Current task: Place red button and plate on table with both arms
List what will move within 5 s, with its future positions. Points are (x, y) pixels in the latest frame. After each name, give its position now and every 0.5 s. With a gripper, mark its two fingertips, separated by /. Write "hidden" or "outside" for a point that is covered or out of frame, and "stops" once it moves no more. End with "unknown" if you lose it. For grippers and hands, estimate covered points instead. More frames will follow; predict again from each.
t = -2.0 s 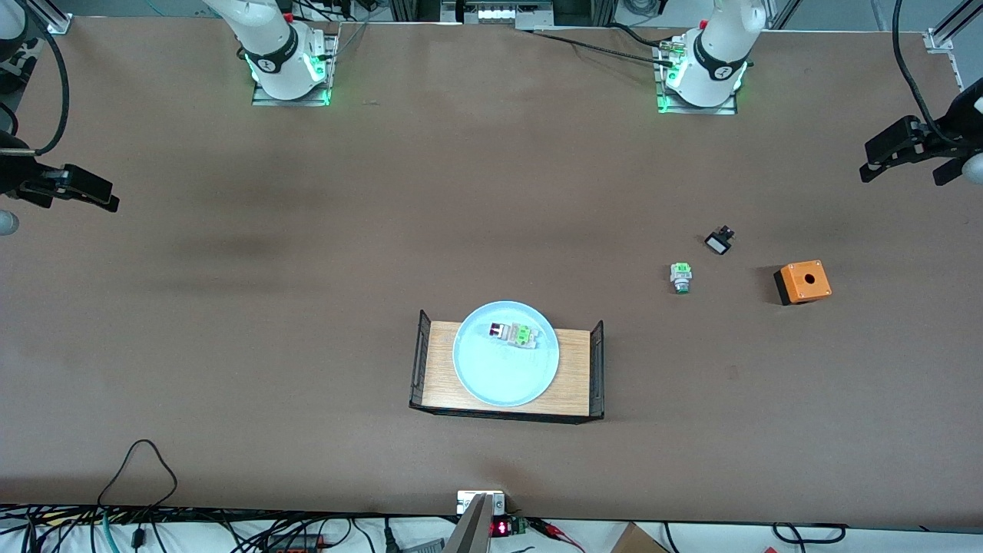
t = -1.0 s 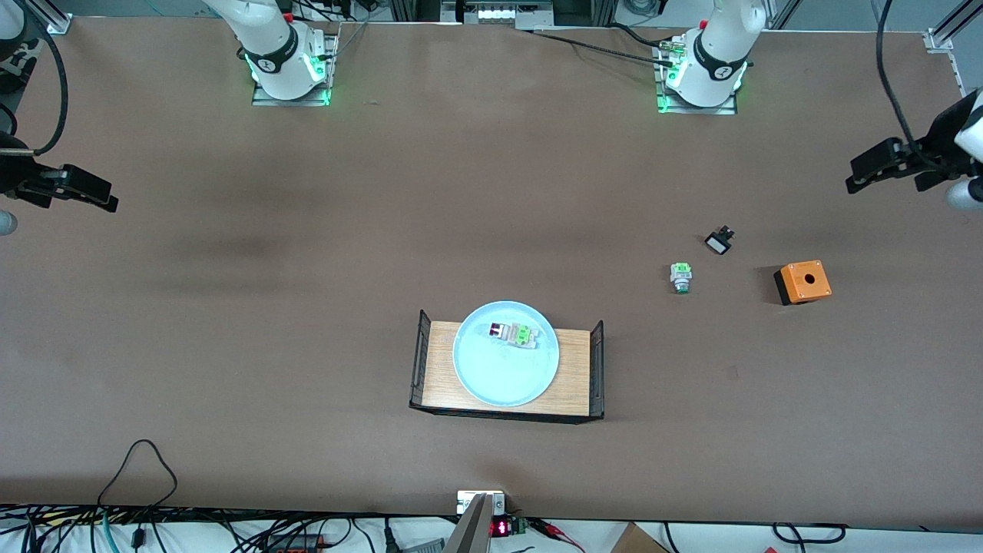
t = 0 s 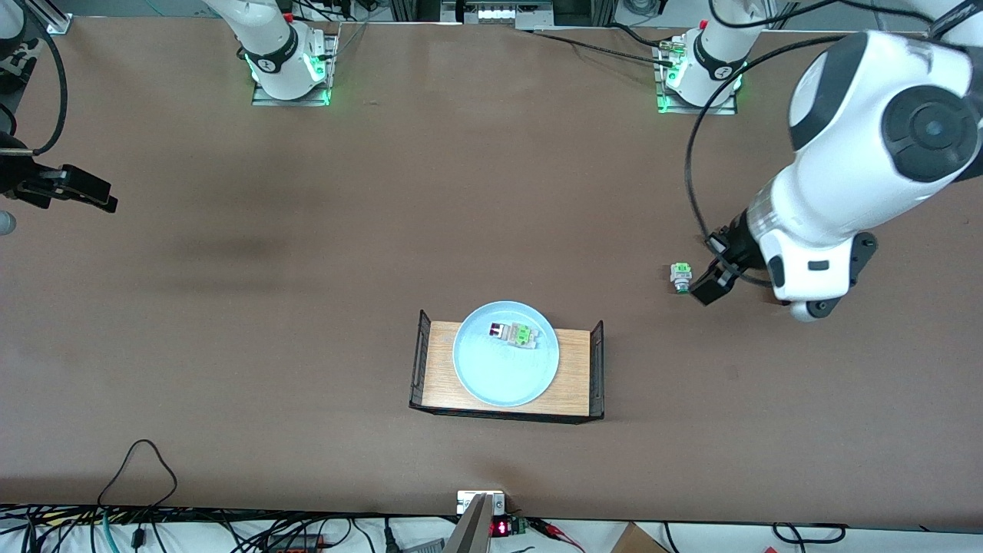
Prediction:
red push button with white and green body: (513, 333) (513, 333) (513, 333) (513, 333) (513, 333) (513, 334) (512, 335) (505, 336) (528, 333) (558, 328) (609, 324)
robot's left gripper: (696, 289)/(731, 246) (630, 332)/(650, 283) (552, 350)/(573, 306) (520, 353)/(542, 313) (511, 356)/(533, 316) (506, 362)/(528, 324) (507, 361)/(527, 326) (511, 354)/(521, 337) (515, 358)/(525, 340) (556, 352)/(567, 332) (615, 348)/(631, 331)

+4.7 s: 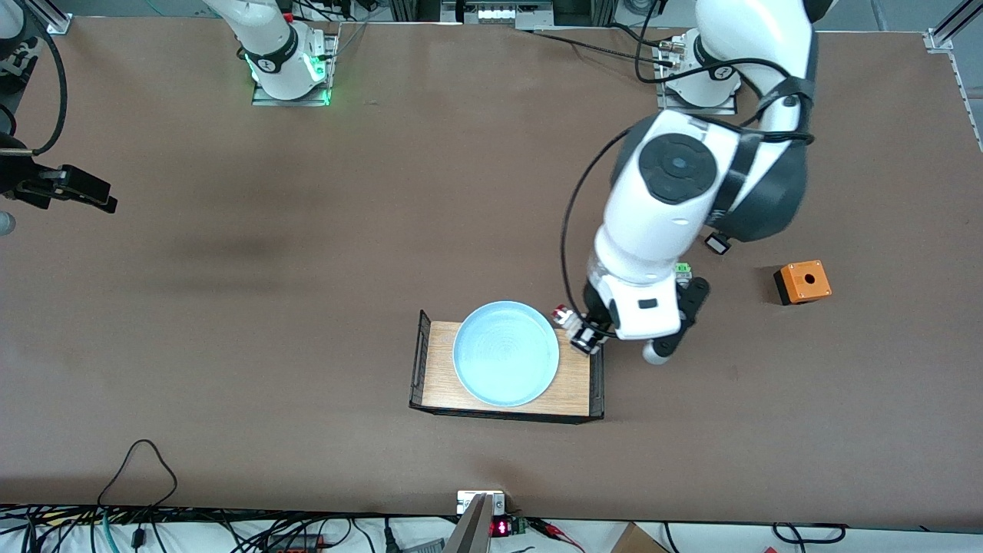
red push button with white and green body: (573, 326) (641, 322) (699, 318) (739, 324) (750, 326) (750, 327) (743, 326) stops
robot's left gripper: (582, 349)/(595, 330) (644, 347)/(662, 332) (698, 340)/(718, 329) (732, 344)/(752, 337) (744, 342)/(762, 338) (740, 338)/(758, 336) (734, 339)/(751, 337) (731, 339)/(751, 338) (734, 342)/(775, 341) (773, 316)/(820, 313) (812, 272)/(867, 270)
robot's right gripper: (51, 203)/(111, 207) (49, 207)/(110, 211) (58, 208)/(119, 211) (53, 208)/(115, 211) (52, 208)/(114, 211) (52, 206)/(114, 210) (63, 203)/(123, 205) (96, 201)/(154, 202) (146, 195)/(203, 201) (241, 186)/(294, 202) (344, 215)/(389, 240)

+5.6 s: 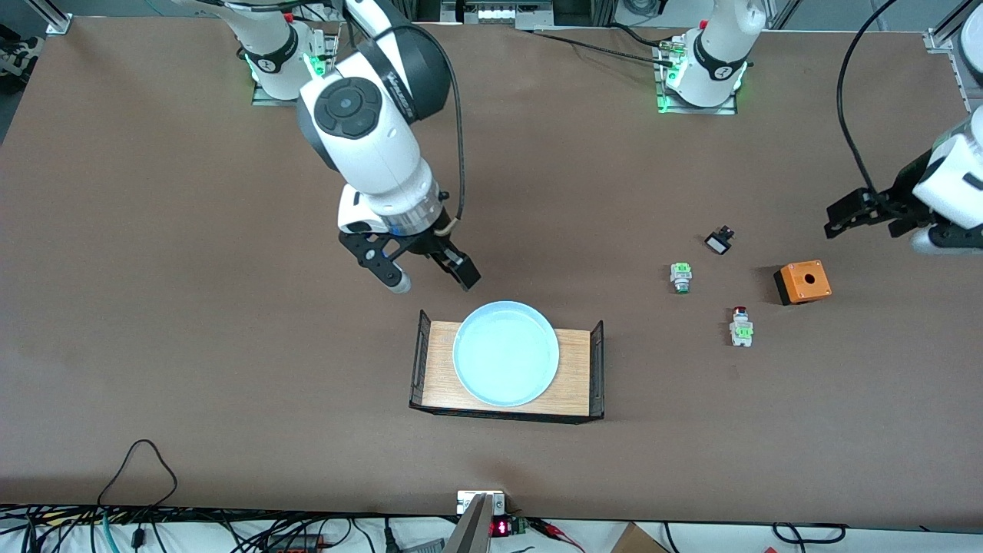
light blue plate: (505, 353) (505, 353) (505, 353) (505, 353) (505, 353) (505, 353) (505, 355) (505, 357) (504, 348) (493, 337) (409, 319)
robot's left gripper: (828, 234)/(888, 233) (828, 211)/(891, 212) (838, 204)/(902, 204) (859, 193)/(923, 191) (862, 190)/(925, 187) (867, 189)/(932, 186) (866, 188)/(931, 185) stops
robot's right gripper: (431, 255)/(467, 285) (442, 272)/(474, 304) (451, 289)/(480, 320) (456, 296)/(483, 327) (460, 302)/(480, 324) (464, 307)/(479, 325) (470, 316)/(472, 318) (474, 319)/(475, 320) (490, 309)/(491, 310) (454, 292)/(455, 293) (360, 280)/(361, 281)

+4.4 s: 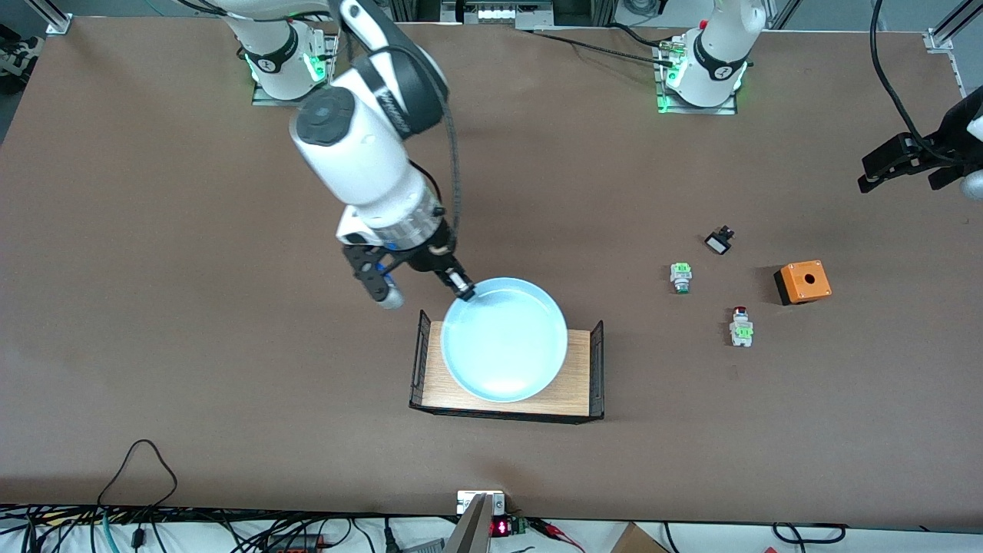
light blue plate: (504, 339) (420, 321) (343, 304) (285, 289) (262, 271) (261, 270) (269, 269) stops
robot's right gripper: (464, 294)/(464, 295) (371, 279)/(372, 280) (292, 277)/(293, 277) (232, 276)/(234, 277) (206, 260)/(207, 260) (214, 268)/(215, 268) (224, 268)/(225, 268) (213, 265)/(233, 264) (201, 265)/(241, 266) (196, 255)/(242, 260) (114, 245)/(173, 251)

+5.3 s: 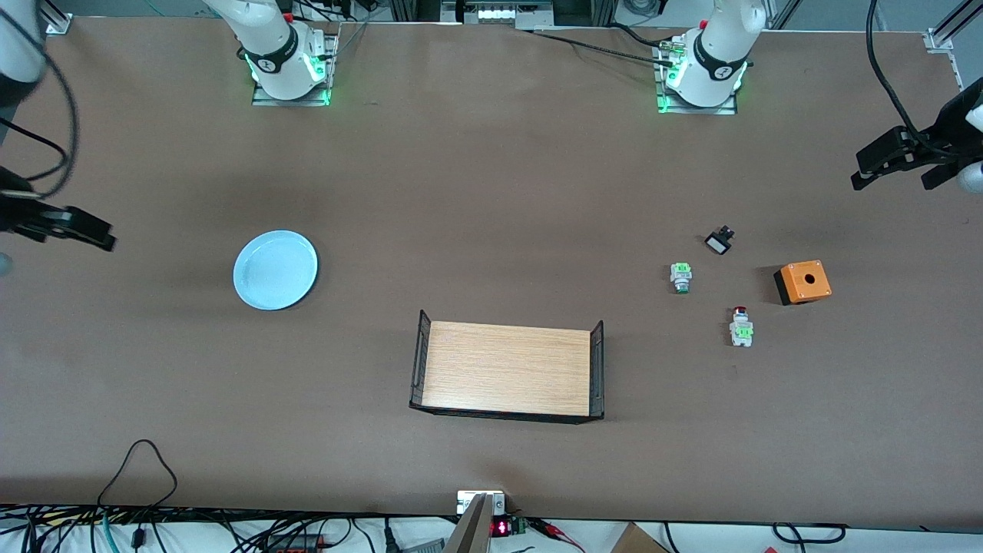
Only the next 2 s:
robot's right gripper: (49, 236)/(111, 245) (41, 197)/(103, 203) (45, 186)/(107, 189) stops

